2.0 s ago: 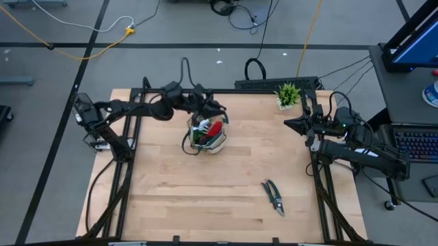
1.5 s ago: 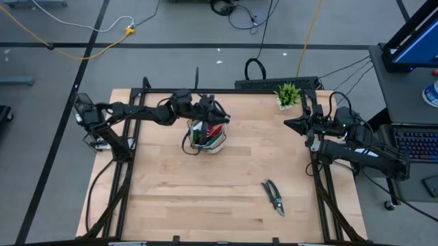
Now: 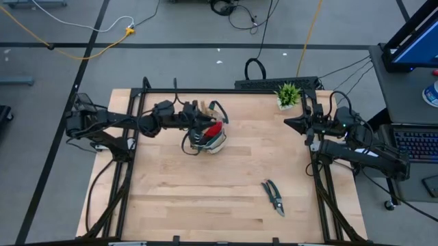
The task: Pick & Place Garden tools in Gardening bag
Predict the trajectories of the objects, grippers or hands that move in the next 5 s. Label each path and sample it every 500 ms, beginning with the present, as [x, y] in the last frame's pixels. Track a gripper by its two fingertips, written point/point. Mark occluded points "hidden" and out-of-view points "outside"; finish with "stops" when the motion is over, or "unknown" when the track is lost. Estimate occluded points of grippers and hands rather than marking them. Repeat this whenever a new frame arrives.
robot's left gripper: [216, 120]/[216, 122] [214, 116]/[214, 119] [214, 119]/[214, 121] [208, 119]/[208, 121] [207, 116]/[208, 121] [206, 114]/[206, 120] [198, 112]/[198, 117] [192, 129]/[188, 135] [192, 140]/[188, 146] [192, 128]/[189, 133] [176, 124]/[173, 130]
robot's right gripper: [284, 121]/[284, 121] [284, 121]/[284, 121] [284, 120]/[284, 120] [284, 120]/[284, 120] [284, 120]/[284, 120] [284, 120]/[284, 120] [284, 122]/[284, 122] [284, 133]/[284, 133] [280, 138]/[280, 138] [274, 143]/[274, 143] [277, 158]/[277, 158]

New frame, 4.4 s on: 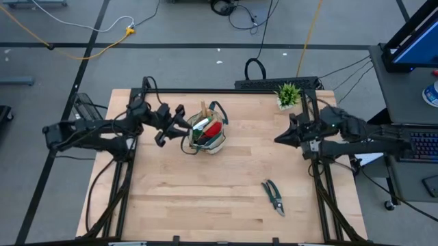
robot's left gripper: [193, 129]/[190, 135] [180, 123]/[178, 129] [174, 128]/[172, 133] [175, 128]/[172, 134] [175, 128]/[172, 133] [177, 126]/[176, 131] stops
robot's right gripper: [274, 141]/[274, 141] [276, 154]/[276, 154] [281, 171]/[281, 171] [281, 178]/[282, 178] [283, 180]/[287, 176] [278, 182]/[282, 179] [274, 185]/[278, 182] [274, 189]/[279, 186] [272, 188]/[276, 185] [275, 183]/[278, 182] [275, 181]/[276, 180]

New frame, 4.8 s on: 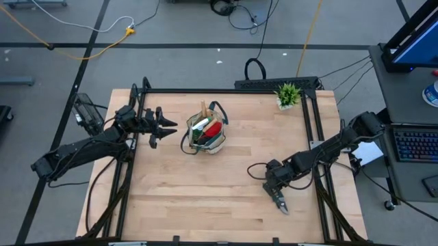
green pruning shears: [276, 196] [265, 184] [261, 179] [268, 184] [301, 190] [288, 170] [273, 145] [264, 125] [260, 119] [253, 128] [244, 137]
robot's right gripper: [276, 181]/[277, 180] [267, 173]/[268, 172] [250, 167]/[250, 165] [265, 175]/[263, 173] [304, 178]/[301, 176] [304, 172]/[302, 169] [279, 122]/[278, 120] [268, 111]/[269, 109] [266, 112]/[268, 111] [255, 124]/[256, 123] [245, 130]/[245, 128]

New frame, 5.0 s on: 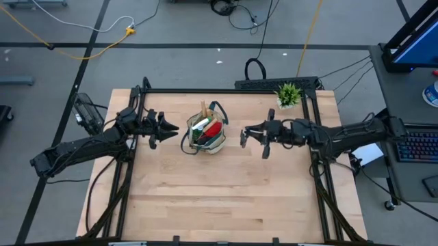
green pruning shears: [244, 138] [246, 137] [248, 129] [232, 122] [212, 116] [197, 110] [195, 108] [193, 115] [193, 120] stops
robot's right gripper: [244, 131]/[245, 128] [245, 130]/[245, 127] [250, 122]/[250, 120] [235, 115]/[234, 112] [211, 106]/[210, 104] [197, 98]/[197, 95] [194, 99]/[194, 97] [192, 107]/[193, 105] [194, 111]/[195, 109] stops

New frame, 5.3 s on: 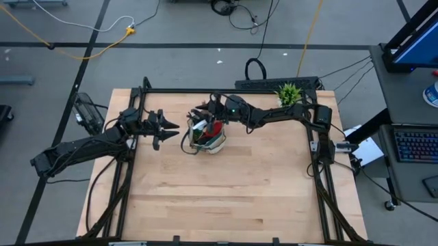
robot's right gripper: [194, 112]/[195, 108] [194, 114]/[196, 106] [194, 113]/[196, 106] [192, 114]/[193, 107] [188, 114]/[189, 109] [190, 113]/[190, 111] [191, 116]/[191, 113] [192, 119]/[193, 110] [191, 109]/[191, 108] [188, 115]/[188, 115] [190, 112]/[190, 112]

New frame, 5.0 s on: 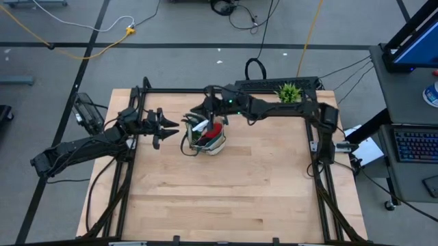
robot's left gripper: [179, 126]/[179, 131] [179, 126]/[179, 131] [177, 130]/[175, 135] [179, 132]/[177, 136] [180, 147]/[178, 152] [173, 145]/[172, 151] [177, 151]/[176, 157] [171, 150]/[170, 156] stops
robot's right gripper: [190, 112]/[190, 112] [216, 112]/[216, 112] [239, 114]/[239, 114] [256, 120]/[256, 120] [261, 118]/[261, 118] [261, 118]/[261, 118] [261, 122]/[261, 122] [267, 127]/[267, 127] [275, 123]/[275, 123] [274, 129]/[274, 129] [274, 127]/[274, 127]

